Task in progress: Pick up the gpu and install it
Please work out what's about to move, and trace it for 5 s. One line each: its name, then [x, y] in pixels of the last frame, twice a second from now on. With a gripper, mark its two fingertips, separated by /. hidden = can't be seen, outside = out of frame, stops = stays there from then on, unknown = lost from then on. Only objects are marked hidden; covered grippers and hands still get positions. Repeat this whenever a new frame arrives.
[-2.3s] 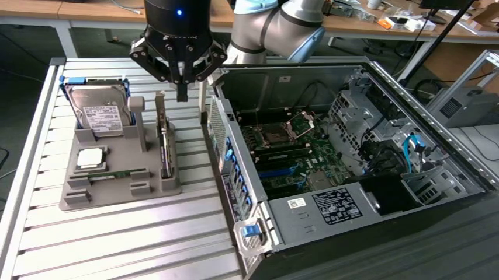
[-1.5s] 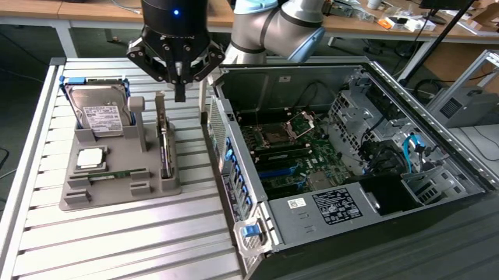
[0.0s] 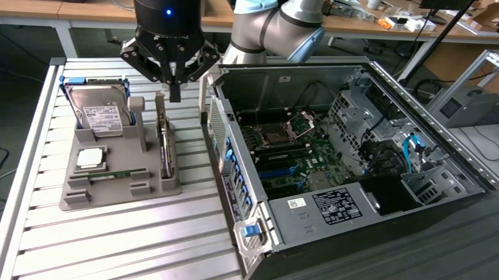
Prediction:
gripper: [175, 98]/[175, 98] [174, 98]/[173, 98] [171, 98]/[171, 98] [168, 98]/[168, 98] [165, 98]/[165, 98] [164, 98]/[164, 98] [164, 98]/[164, 98] [164, 98]/[164, 98] [171, 98]/[157, 98] [177, 97]/[151, 98] [177, 98]/[151, 99]

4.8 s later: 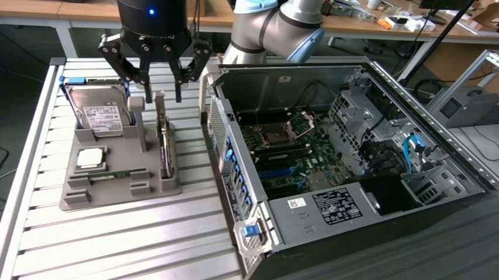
gripper: [177, 98]/[151, 98] [177, 100]/[151, 100] [177, 102]/[151, 102] [177, 103]/[152, 104] [177, 105]/[152, 106] [177, 106]/[152, 107] [177, 107]/[152, 108] [177, 109]/[152, 109] [177, 111]/[152, 112] [177, 114]/[153, 115] [177, 116]/[153, 117]

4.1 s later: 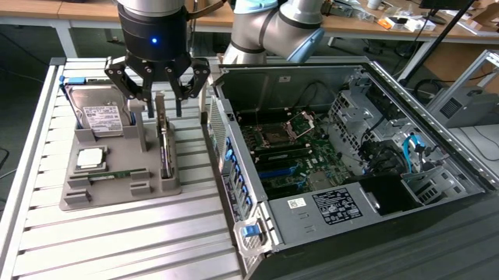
gripper: [177, 112]/[153, 113] [177, 114]/[153, 115] [177, 117]/[153, 117] [177, 118]/[153, 118] stops

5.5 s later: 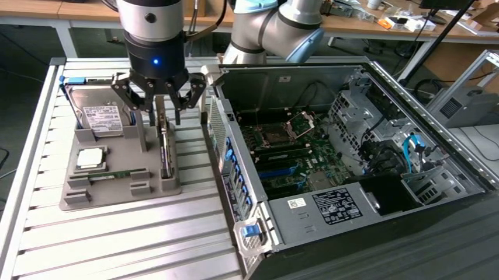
gripper: [176, 121]/[154, 122] [176, 122]/[154, 123] [176, 123]/[154, 124] [176, 124]/[154, 125] [176, 126]/[154, 127] [175, 127]/[154, 128] [175, 129]/[153, 130] [174, 129]/[153, 130] stops

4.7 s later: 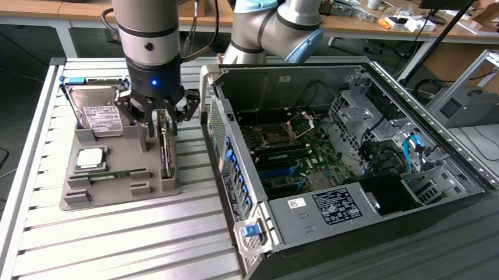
gripper: [173, 132]/[152, 133] [173, 133]/[152, 135] [172, 135]/[152, 136] [172, 137]/[152, 138] [172, 139]/[152, 140] [172, 141]/[152, 142] [172, 141]/[152, 142] [171, 139]/[152, 140] [171, 139]/[152, 140] [171, 139]/[152, 140] [166, 140]/[157, 140]

